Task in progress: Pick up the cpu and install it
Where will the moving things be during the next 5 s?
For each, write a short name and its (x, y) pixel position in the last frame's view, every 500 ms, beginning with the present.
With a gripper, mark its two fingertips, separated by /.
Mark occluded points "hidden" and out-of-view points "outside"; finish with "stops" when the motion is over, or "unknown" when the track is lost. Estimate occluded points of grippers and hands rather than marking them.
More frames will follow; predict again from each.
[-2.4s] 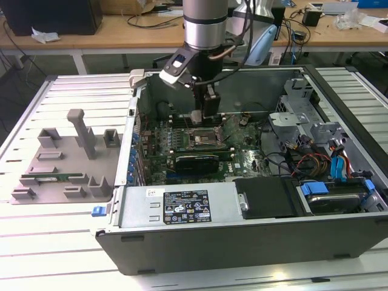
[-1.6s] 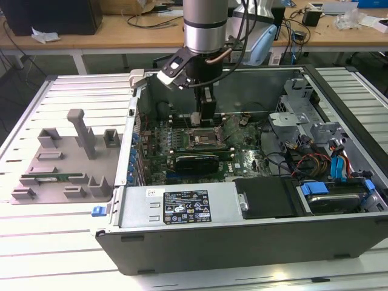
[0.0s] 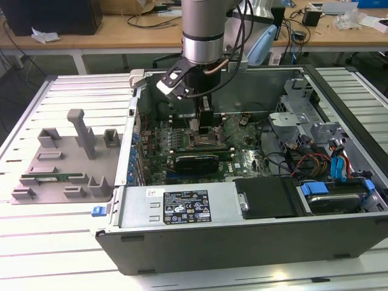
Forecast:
silver square CPU: (199, 126) (201, 128) (203, 130) (204, 133) (204, 134) stops
gripper: (203, 133)/(201, 121) (204, 136)/(201, 123) (207, 138)/(204, 126) (207, 141)/(204, 129) (207, 143)/(205, 131) stops

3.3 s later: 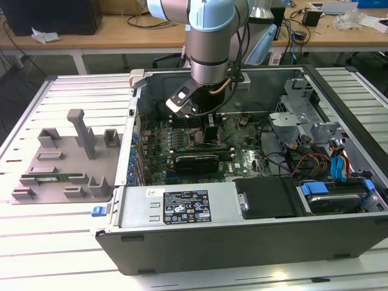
gripper: (207, 145)/(205, 133) (207, 145)/(205, 133) (207, 145)/(205, 133) (207, 145)/(205, 133) (207, 145)/(205, 133) (208, 145)/(205, 132) (208, 145)/(205, 132) (208, 143)/(206, 130) (208, 142)/(206, 128) (208, 141)/(206, 130) (207, 137)/(207, 136)

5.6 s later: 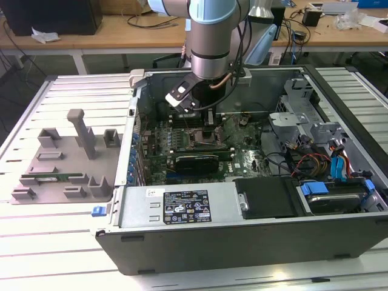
gripper: (207, 136)/(207, 136) (206, 138)/(206, 138) (206, 138)/(206, 138) (206, 138)/(206, 138) (207, 138)/(207, 138) (207, 137)/(207, 137) (207, 134)/(207, 133) (208, 128)/(208, 128) (208, 123)/(208, 123) (209, 117)/(209, 117) (209, 117)/(209, 117)

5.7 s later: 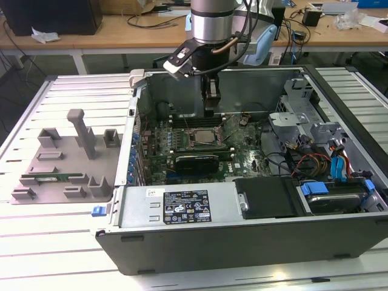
gripper: (209, 117)/(209, 117) (209, 117)/(209, 117) (213, 117)/(213, 117) (218, 117)/(218, 117) (223, 117)/(223, 117) (230, 117)/(230, 117) (238, 117)/(238, 117) (241, 117)/(241, 116) (244, 117)/(244, 117) (246, 119)/(246, 119) (246, 120)/(246, 120)

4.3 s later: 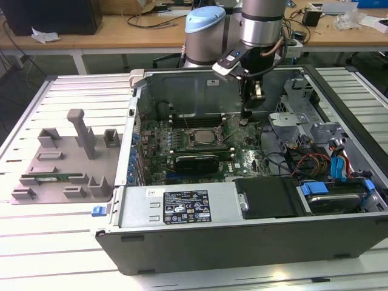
metal CPU socket load plate: (228, 129) (228, 129) (228, 129) (228, 129) (228, 129) (228, 129) (225, 128) (221, 127) (217, 127) (209, 132) (205, 136)
gripper: (246, 118)/(246, 118) (246, 120)/(246, 120) (245, 120)/(245, 120) (245, 121)/(245, 121) (244, 122)/(244, 122) (243, 123)/(243, 123) (241, 123)/(241, 123) (233, 123)/(233, 123) (226, 123)/(226, 123) (221, 123)/(221, 123) (220, 124)/(220, 123)

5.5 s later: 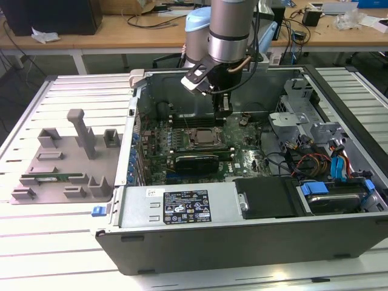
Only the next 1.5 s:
gripper: (218, 125)/(218, 125) (217, 129)/(217, 128) (212, 131)/(212, 130) (210, 131)/(210, 131)

